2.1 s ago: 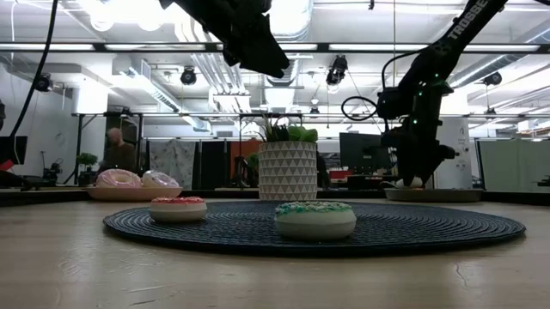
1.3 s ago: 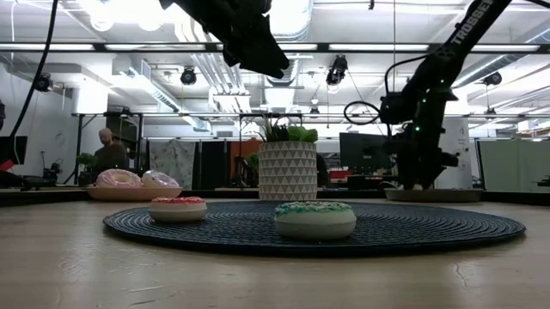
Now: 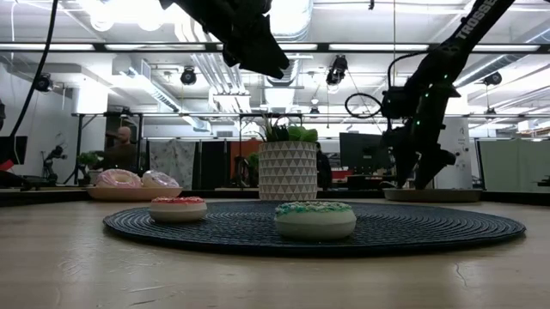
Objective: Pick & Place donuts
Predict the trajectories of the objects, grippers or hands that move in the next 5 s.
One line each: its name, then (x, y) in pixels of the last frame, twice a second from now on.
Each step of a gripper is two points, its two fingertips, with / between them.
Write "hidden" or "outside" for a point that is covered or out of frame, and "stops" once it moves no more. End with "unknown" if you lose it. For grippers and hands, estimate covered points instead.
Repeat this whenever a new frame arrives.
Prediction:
robot's left gripper: (281, 72)/(287, 65) (277, 58)/(282, 49) (261, 36)/(256, 16) (242, 9)/outside (210, 11)/outside (197, 81)/(153, 56) (189, 150)/(147, 142) (188, 183)/(146, 182) (202, 180)/(165, 181) (202, 180)/(168, 180) (206, 174)/(174, 171)
robot's right gripper: (400, 188)/(416, 192) (383, 129)/(396, 139) (376, 82)/(382, 99) (377, 48)/(378, 75) (387, 4)/(380, 42) outside/(384, 33) outside/(383, 32) outside/(384, 34) (398, 7)/(388, 44) stops

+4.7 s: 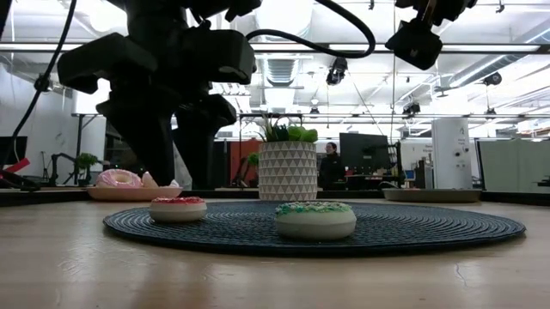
red-frosted donut: (178, 209) (178, 209) (178, 209) (178, 209) (178, 209) (179, 209) (178, 209) (177, 207) (221, 150) (272, 104) (304, 69)
robot's left gripper: (200, 180)/(166, 179) (210, 172)/(176, 168) (203, 176)/(161, 176) (209, 174)/(161, 175) (201, 202)/(149, 208) (200, 202)/(151, 208) (195, 203)/(156, 207) (192, 203)/(159, 207) (227, 151)/(204, 152) (282, 101)/(275, 97) (305, 71)/(305, 65)
robot's right gripper: (398, 8)/(388, 45) (398, 8)/(388, 45) (398, 9)/(388, 45) (398, 8)/(388, 45) (399, 10)/(388, 47) (400, 14)/(390, 49) (400, 15)/(390, 50) (400, 15)/(390, 50) (400, 15)/(390, 50) (400, 14)/(390, 49) outside/(367, 17)

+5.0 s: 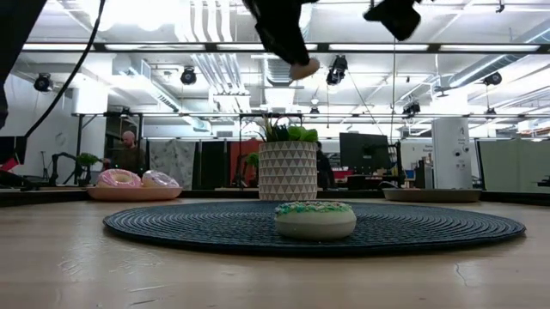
red-frosted donut: (304, 69) (310, 52) (318, 14) (324, 11) (326, 20) (326, 26) (322, 33) (316, 43) (312, 48) stops
robot's left gripper: (305, 71)/(305, 65) (311, 57)/(311, 49) (321, 15)/outside (325, 16)/outside (325, 32)/(327, 17) (326, 31)/(327, 15) (320, 42)/(322, 31) (317, 46)/(318, 37) (313, 51)/(312, 45) stops
robot's right gripper: outside/(367, 17) outside outside/(350, 1) outside outside outside/(361, 10) outside/(364, 21) (334, 8)/(347, 33) (321, 22)/(334, 46) (311, 29)/(324, 52) (312, 36)/(325, 58)

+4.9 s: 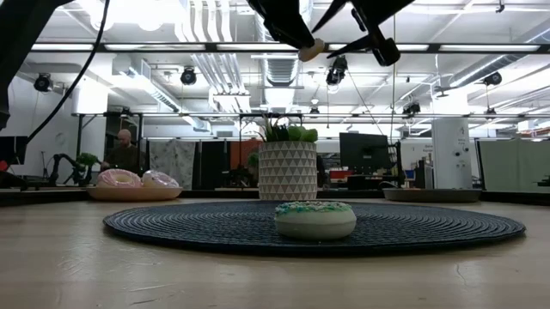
robot's right gripper: (312, 35)/(325, 57) (309, 31)/(321, 53) (310, 32)/(319, 50) (311, 35)/(318, 49) (312, 37)/(318, 48) (315, 43)/(319, 50) (314, 41)/(320, 52) stops

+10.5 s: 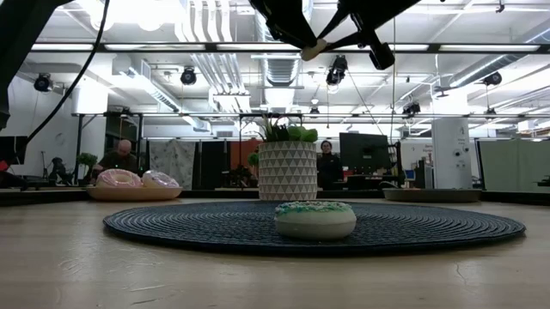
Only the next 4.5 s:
red-frosted donut: (314, 49) (314, 49) (314, 49) (314, 49) (314, 51) (314, 51) (330, 61) (353, 76) (384, 98) (389, 100)
robot's left gripper: (314, 50)/(314, 46) (314, 50)/(314, 46) (314, 50)/(314, 46) (313, 52)/(313, 47) (302, 60)/(303, 57) (288, 60)/(290, 56) (280, 55)/(283, 49) (278, 57)/(280, 50) (279, 56)/(282, 47) (283, 68)/(291, 57)
robot's right gripper: (314, 44)/(318, 52) (315, 45)/(318, 50) (315, 45)/(318, 50) (315, 45)/(318, 50) (315, 45)/(318, 50) (315, 46)/(318, 50) (320, 50)/(323, 55) (354, 72)/(357, 76) (384, 94)/(389, 97) (387, 96)/(392, 98)

